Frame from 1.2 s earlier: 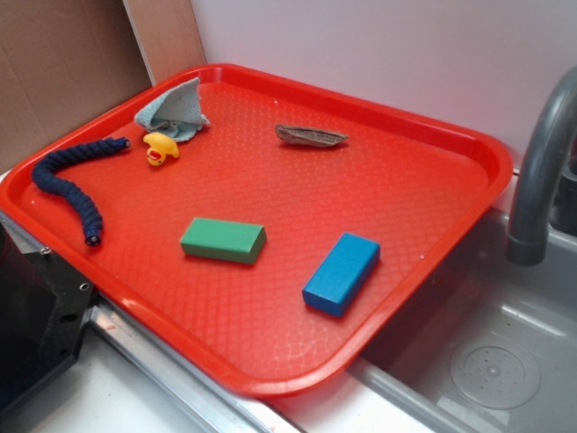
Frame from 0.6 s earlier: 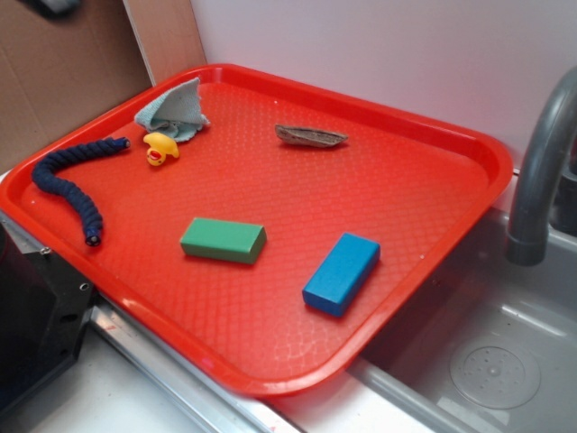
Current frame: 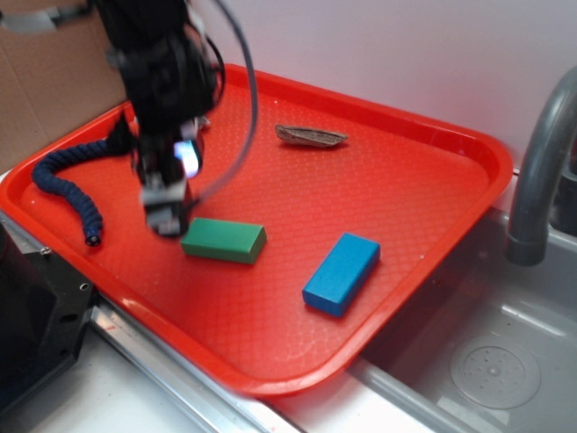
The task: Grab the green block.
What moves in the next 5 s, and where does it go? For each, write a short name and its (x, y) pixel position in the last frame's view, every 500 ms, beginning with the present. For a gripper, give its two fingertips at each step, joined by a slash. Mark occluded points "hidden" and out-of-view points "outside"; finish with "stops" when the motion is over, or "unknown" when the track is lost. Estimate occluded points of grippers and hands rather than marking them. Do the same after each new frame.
green block: (224, 241) (223, 242) (223, 242) (223, 242) (224, 243) (225, 246) (222, 245) (220, 248) (220, 248) (220, 249) (222, 220)
black robot gripper: (170, 231)/(189, 175) (161, 294)/(179, 234) (160, 240)/(173, 184) (184, 197)/(202, 139) (194, 235)/(217, 173) (183, 293)/(204, 231) (193, 272)/(210, 221) (198, 234)/(206, 203) (198, 248)/(202, 206) (207, 290)/(206, 236) (212, 262)/(204, 210)

